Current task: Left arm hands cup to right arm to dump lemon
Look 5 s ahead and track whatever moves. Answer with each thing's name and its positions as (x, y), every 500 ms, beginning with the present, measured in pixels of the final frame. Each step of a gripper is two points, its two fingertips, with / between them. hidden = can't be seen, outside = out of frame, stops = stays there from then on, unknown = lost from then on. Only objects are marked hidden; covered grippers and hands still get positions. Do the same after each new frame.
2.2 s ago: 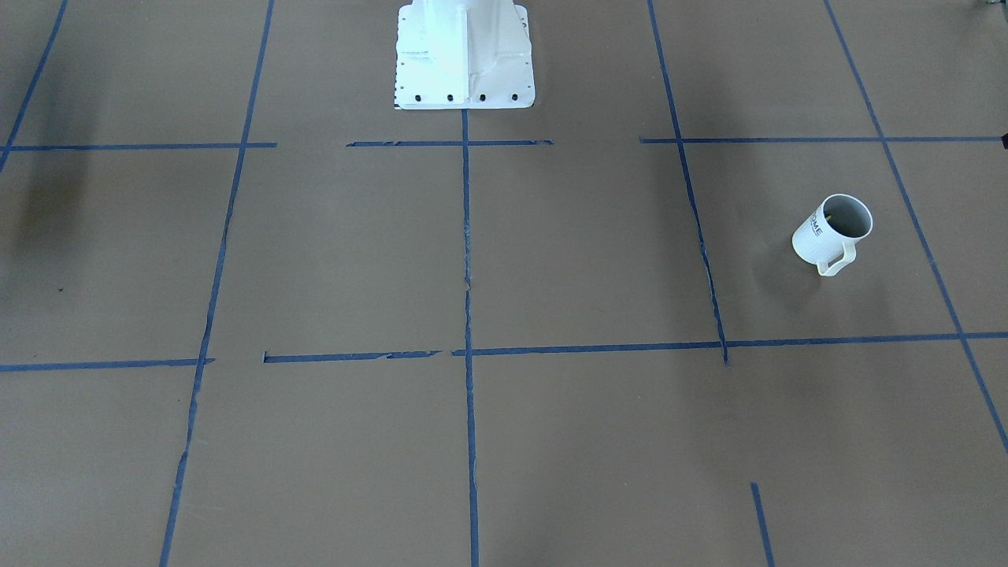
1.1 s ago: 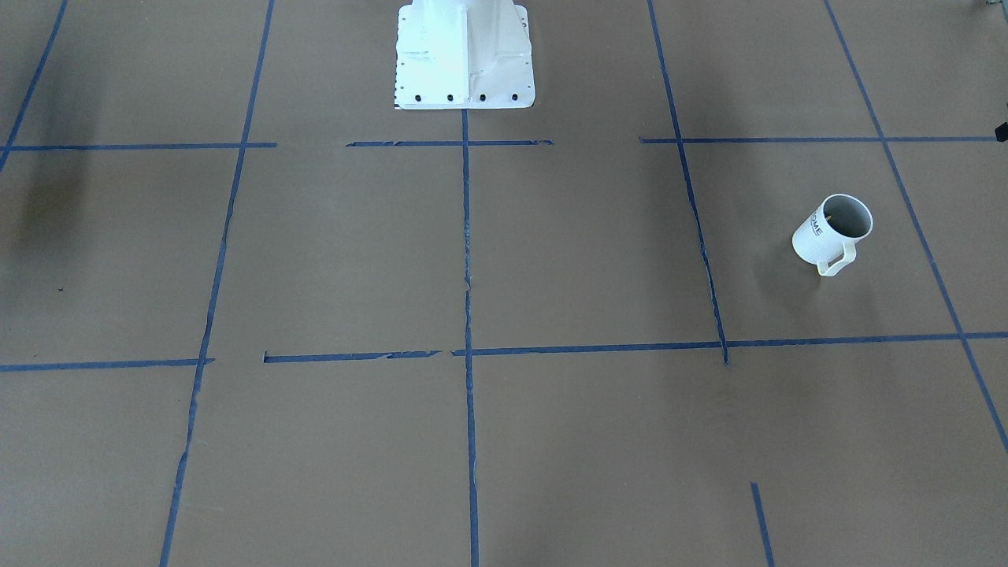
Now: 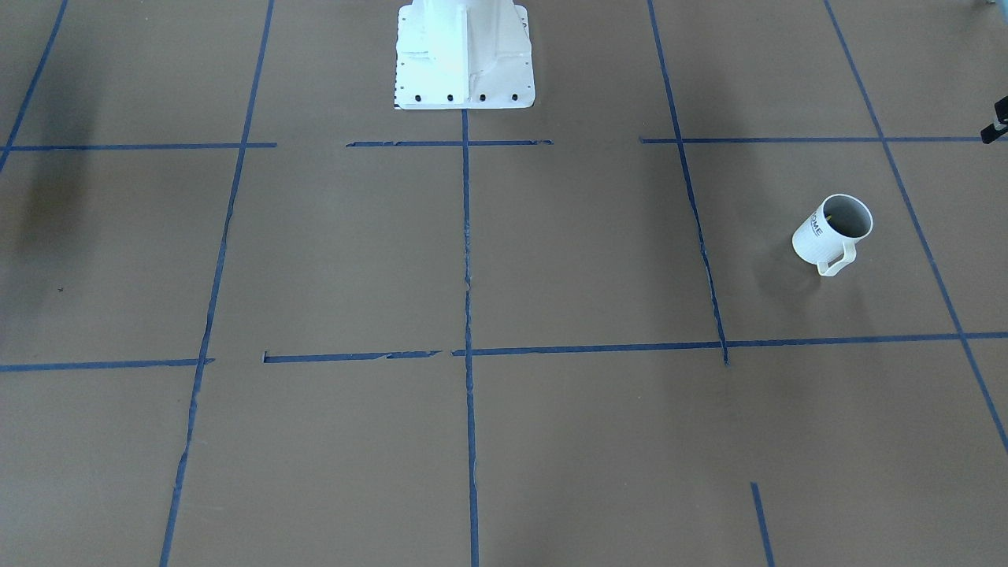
white mug: (832, 233) (832, 233) (832, 233) (832, 233) (829, 237) (820, 250) (739, 277) (643, 308) (559, 326) (511, 308) (464, 290)
yellow-green lemon: hidden hidden hidden hidden hidden hidden hidden hidden (560, 328) (512, 311) (465, 294)
robot's left gripper: outside/(1001, 142) (986, 179)/(931, 168) (933, 203)/(879, 198) (903, 227)/(851, 226) (885, 233)/(849, 232) (860, 245)/(858, 244) (811, 279)/(808, 279) (683, 307)/(680, 307) (586, 321)/(583, 323) (497, 294)/(494, 295) (461, 271)/(458, 273)
robot's right gripper: outside outside (7, 176)/outside (32, 187)/outside (78, 200)/(18, 232) (172, 236)/(106, 269) (319, 250)/(253, 277) (393, 252)/(327, 278) (435, 259)/(372, 289) (453, 268)/(387, 293) (461, 263)/(395, 284)

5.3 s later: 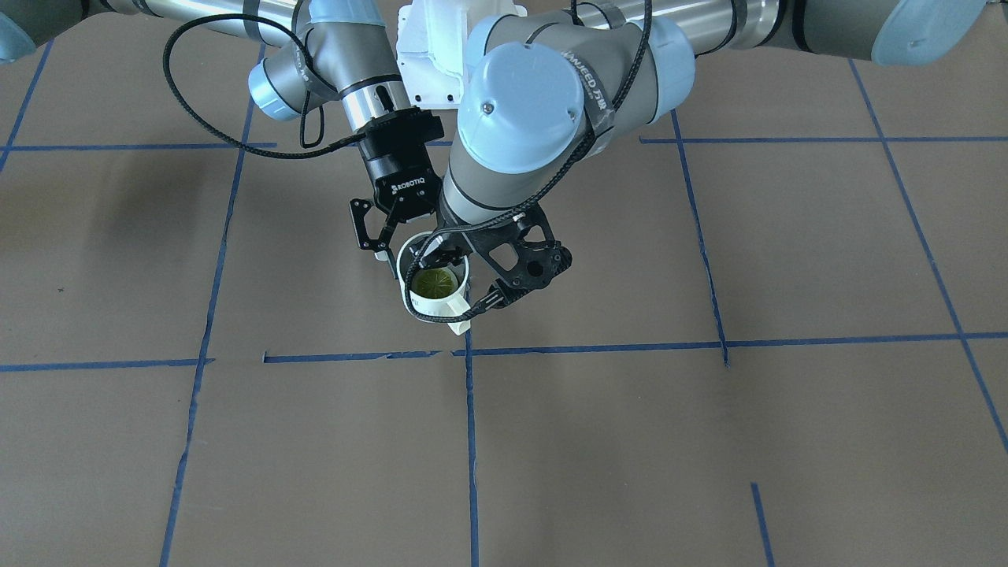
white mug: (435, 279) (431, 268) (430, 262) (430, 261) (393, 254) (252, 234) (112, 214) (27, 202) hidden hidden hidden
yellow-green lemon: (435, 283) (433, 273) (431, 267) (429, 265) (428, 263) hidden hidden hidden hidden hidden hidden
robot's left gripper: (457, 266)/(454, 268) (454, 255)/(451, 257) (455, 246)/(452, 248) (459, 237)/(443, 244) (498, 206)/(434, 231) (521, 209)/(456, 236) (527, 210)/(463, 237) (529, 211)/(465, 237) (527, 205)/(463, 232) stops
robot's right gripper: (462, 262)/(396, 284) (460, 265)/(394, 286) (458, 267)/(396, 287) (456, 268)/(400, 286) (443, 268)/(387, 285) (285, 255)/(219, 264) (108, 213)/(33, 214) outside outside outside outside

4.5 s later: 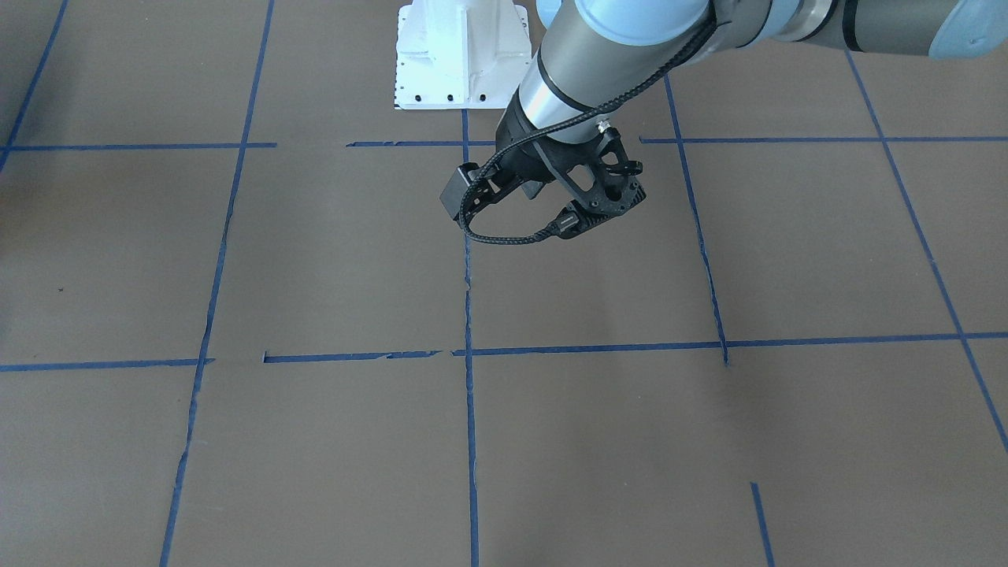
robot's right gripper: outside outside outside outside outside outside outside outside (66, 288)/(52, 311) (239, 303)/(192, 322) (389, 285)/(331, 301)

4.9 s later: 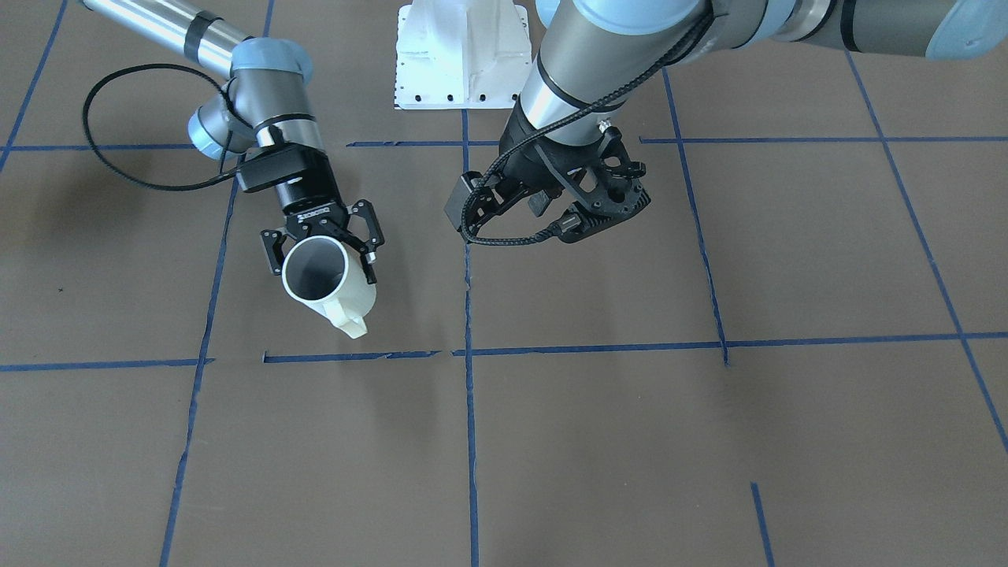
white mug: (329, 283) (368, 273) (406, 262) (440, 252) (441, 249) (442, 246) (453, 242) (495, 232) (608, 233) (737, 236) (809, 228)
robot's left gripper: (532, 216)/(466, 240) (518, 227)/(449, 249) (503, 228)/(438, 247) (499, 228)/(444, 245) (476, 235)/(466, 237) (474, 229)/(470, 230) (473, 220)/(470, 221) (516, 206)/(513, 207) (676, 213)/(673, 214) (812, 230)/(809, 231) (866, 213)/(864, 213)
robot's right gripper: (361, 293)/(305, 309) (443, 267)/(386, 279) (463, 262)/(405, 271) (461, 266)/(403, 274) (461, 268)/(402, 276) (474, 262)/(407, 272) (468, 271)/(403, 279) (458, 275)/(395, 283) (402, 309)/(337, 317) (291, 347)/(216, 362) (130, 325)/(53, 337)

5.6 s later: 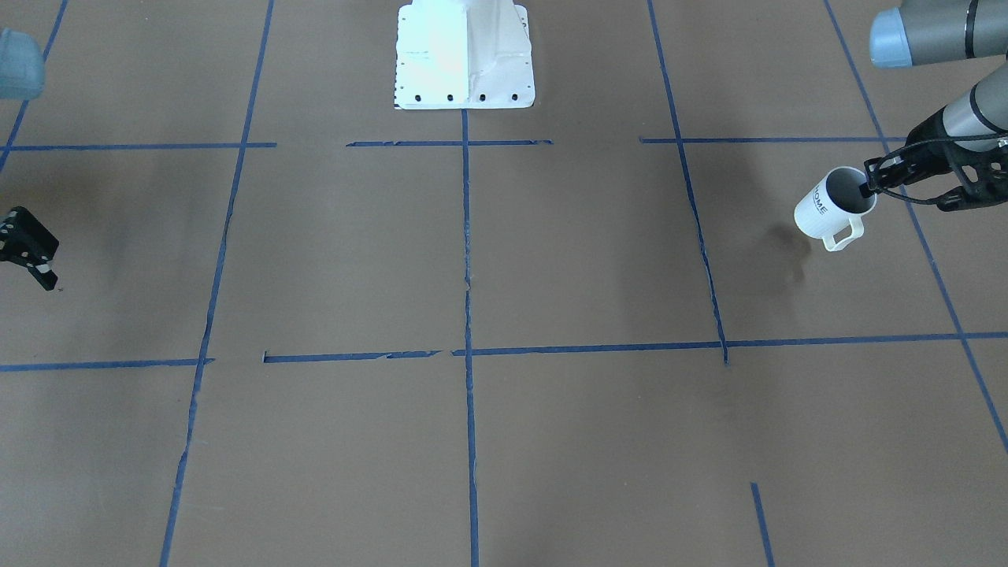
white mug: (835, 206) (829, 229) (827, 240) stops
robot's left gripper: (878, 206)/(876, 206) (872, 223)/(870, 223) (871, 238)/(869, 238) (876, 235)/(865, 235) (922, 226)/(871, 224) (1006, 205)/(952, 201) outside outside outside outside outside
robot's right gripper: (15, 270)/outside outside outside outside outside outside outside stops

